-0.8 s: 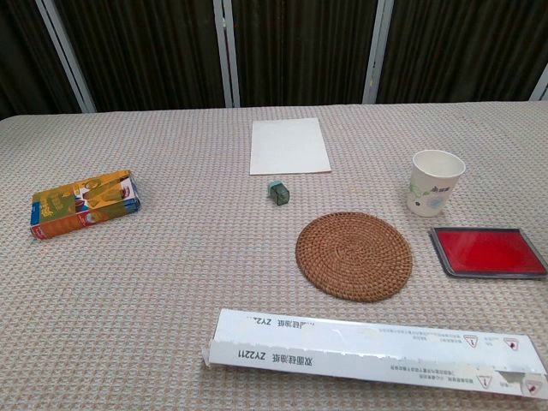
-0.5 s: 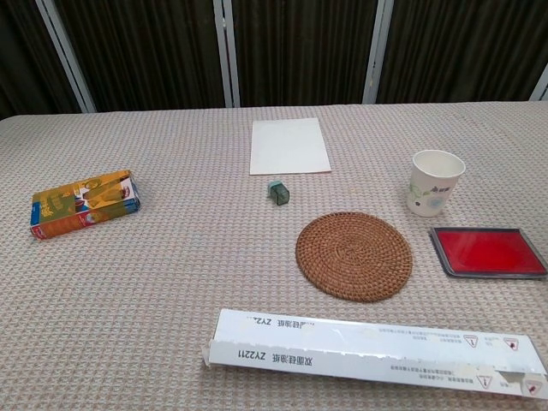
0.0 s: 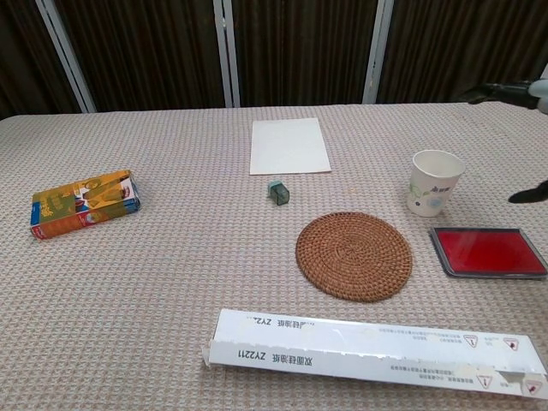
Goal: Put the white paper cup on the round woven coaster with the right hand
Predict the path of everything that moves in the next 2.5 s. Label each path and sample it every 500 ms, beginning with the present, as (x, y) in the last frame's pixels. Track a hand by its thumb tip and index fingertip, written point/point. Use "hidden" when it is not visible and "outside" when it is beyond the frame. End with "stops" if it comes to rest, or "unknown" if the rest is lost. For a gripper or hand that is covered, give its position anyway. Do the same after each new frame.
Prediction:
white paper cup: (434, 182) (434, 182) (431, 177) (413, 176) (361, 209) (343, 224)
right robot hand: (509, 200)/(454, 99) (444, 187)/(407, 113) (435, 180)/(406, 126) (414, 178)/(388, 137) (364, 216)/(326, 171) (366, 248)/(304, 177)

